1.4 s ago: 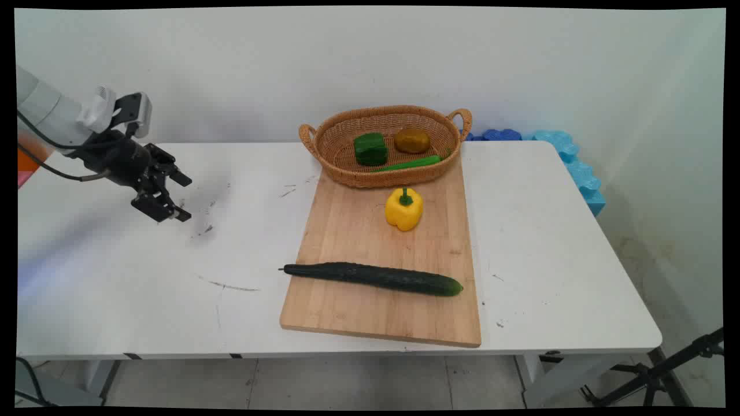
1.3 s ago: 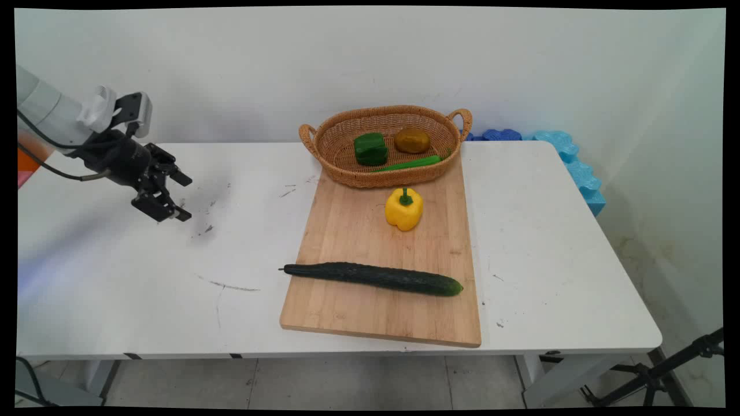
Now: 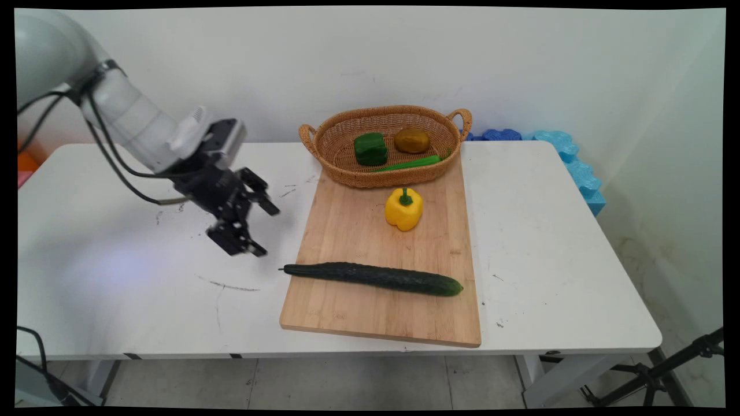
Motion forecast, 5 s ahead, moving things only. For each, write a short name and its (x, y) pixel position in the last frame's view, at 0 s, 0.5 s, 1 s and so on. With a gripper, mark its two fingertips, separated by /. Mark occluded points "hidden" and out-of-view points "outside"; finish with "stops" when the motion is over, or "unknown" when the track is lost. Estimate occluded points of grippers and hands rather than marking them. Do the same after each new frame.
long dark green cucumber: (373, 276) (373, 276) (373, 276) (373, 278) (373, 279) (376, 271) (380, 238) (384, 190) (385, 153) (385, 138) (386, 140)
black robot gripper: (264, 254)/(277, 213) (315, 279)/(326, 235) (353, 291)/(360, 248) (369, 292)/(372, 258) (380, 292)/(380, 267) (387, 283)/(386, 262) (393, 250)/(391, 229) (399, 200)/(396, 182) (400, 162)/(396, 146) (399, 146)/(395, 131) (399, 147)/(395, 132)

